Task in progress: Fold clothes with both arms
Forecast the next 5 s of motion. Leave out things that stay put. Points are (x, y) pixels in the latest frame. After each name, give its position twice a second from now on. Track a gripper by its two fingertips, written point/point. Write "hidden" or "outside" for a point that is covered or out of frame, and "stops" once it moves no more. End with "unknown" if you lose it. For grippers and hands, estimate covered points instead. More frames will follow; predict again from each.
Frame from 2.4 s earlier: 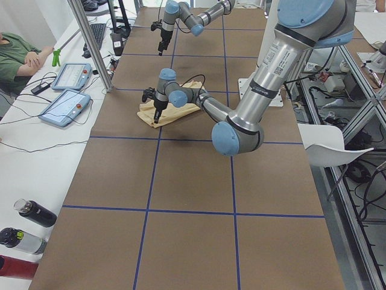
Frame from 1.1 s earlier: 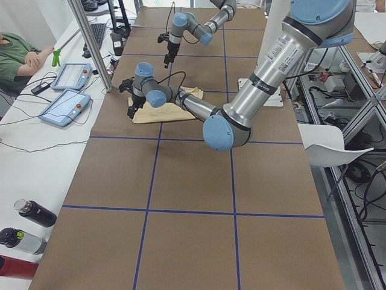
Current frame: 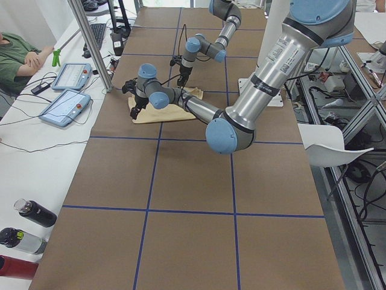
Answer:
pale yellow garment: (166, 106) (166, 106) (166, 106) (174, 99) (180, 94) stops
robot's right gripper: (179, 89)/(182, 86) (180, 90)/(183, 87) (181, 88)/(181, 88) (189, 78)/(189, 78) (196, 76)/(196, 75) (188, 75)/(191, 70) (177, 79)/(181, 70) (177, 84)/(180, 74) (181, 86)/(182, 75) stops

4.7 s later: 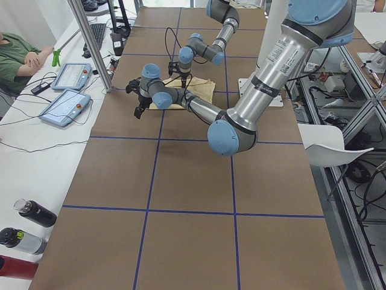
robot's right gripper: (183, 87)/(184, 76) (184, 88)/(184, 76) (185, 86)/(185, 75) (184, 84)/(183, 72) (184, 82)/(183, 70) (184, 79)/(183, 67) (183, 63)/(181, 52) (178, 65)/(177, 55) (166, 76)/(167, 68) (163, 83)/(163, 75) (169, 85)/(168, 81)

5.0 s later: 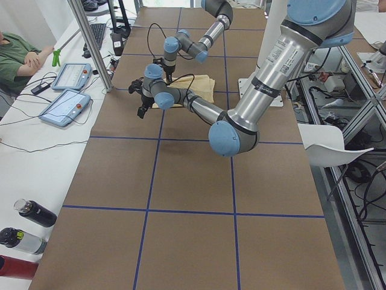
robot's left gripper: (142, 118)/(150, 108) (142, 118)/(150, 108) (142, 118)/(150, 108) (146, 114)/(153, 103) (176, 103)/(178, 90) (203, 103)/(203, 91) (210, 104)/(210, 99) (211, 104)/(210, 99) (212, 105)/(211, 100) (212, 104)/(212, 100) (212, 101)/(212, 101)
robot's right gripper: (169, 85)/(168, 81) (168, 80)/(168, 80) (168, 73)/(168, 72) (170, 69)/(171, 63) (176, 59)/(180, 55) (181, 61)/(186, 57) (183, 62)/(187, 58) (183, 62)/(188, 59) (183, 62)/(188, 59) (184, 63)/(188, 59) (186, 65)/(191, 61)

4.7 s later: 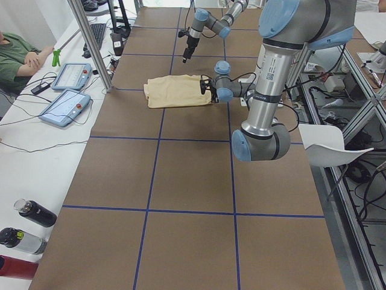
pale yellow garment: (179, 91) (179, 91) (179, 91) (179, 91) (179, 91) (179, 91) (179, 91) (179, 91) (179, 91) (181, 90) (189, 88)
robot's left gripper: (212, 102)/(212, 100) (212, 101)/(212, 101) (212, 101)/(212, 100) (212, 100)/(212, 100) (212, 100)/(212, 99) (212, 100)/(212, 99) (212, 100)/(212, 99) (212, 99)/(212, 99) (212, 99)/(212, 99) (213, 97)/(213, 96) (219, 87)/(219, 86)
robot's right gripper: (184, 63)/(189, 60) (191, 67)/(196, 63) (204, 75)/(212, 71) (206, 79)/(213, 76) (205, 81)/(211, 78) (205, 81)/(211, 79) (206, 81)/(212, 79) (206, 81)/(212, 79) (208, 81)/(209, 81) (207, 79)/(207, 79) (217, 68)/(217, 68)

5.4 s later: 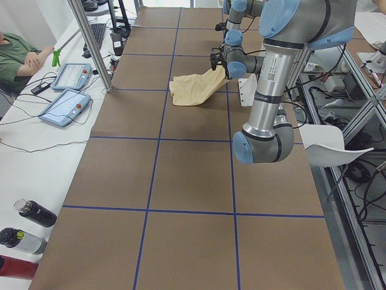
pale yellow garment: (196, 87) (194, 88) (191, 90) (189, 91) (187, 90) stops
robot's left gripper: (227, 78)/(227, 78) (214, 82)/(214, 82) (196, 87)/(196, 86) (183, 93)/(183, 92) (175, 94)/(176, 94) (174, 97)/(174, 96) (173, 99)/(174, 91) (167, 102)/(171, 92) (150, 118)/(159, 108) (138, 151)/(150, 139) (139, 187)/(151, 172)
robot's right gripper: (223, 60)/(223, 59) (207, 65)/(208, 65) (190, 67)/(190, 67) (178, 74)/(179, 73) (173, 73)/(174, 73) (170, 75)/(172, 74) (165, 74)/(173, 69) (164, 67)/(172, 62) (167, 44)/(171, 38) (175, 21)/(176, 15) (187, 10)/(187, 5)

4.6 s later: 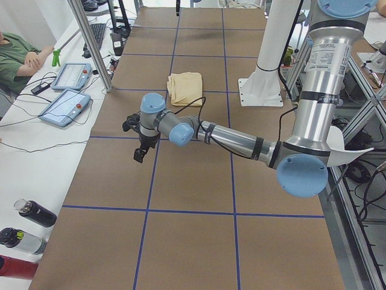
robot's left gripper: (140, 160)/(152, 147) (142, 196)/(154, 180) (159, 218)/(169, 197) (168, 226)/(174, 204) (167, 222)/(174, 200) (168, 220)/(176, 198) (168, 216)/(176, 195) (169, 216)/(177, 195) (171, 218)/(179, 196) stops
robot's right gripper: (178, 17)/(178, 12) (189, 9)/(188, 4) (189, 7)/(189, 2) stops

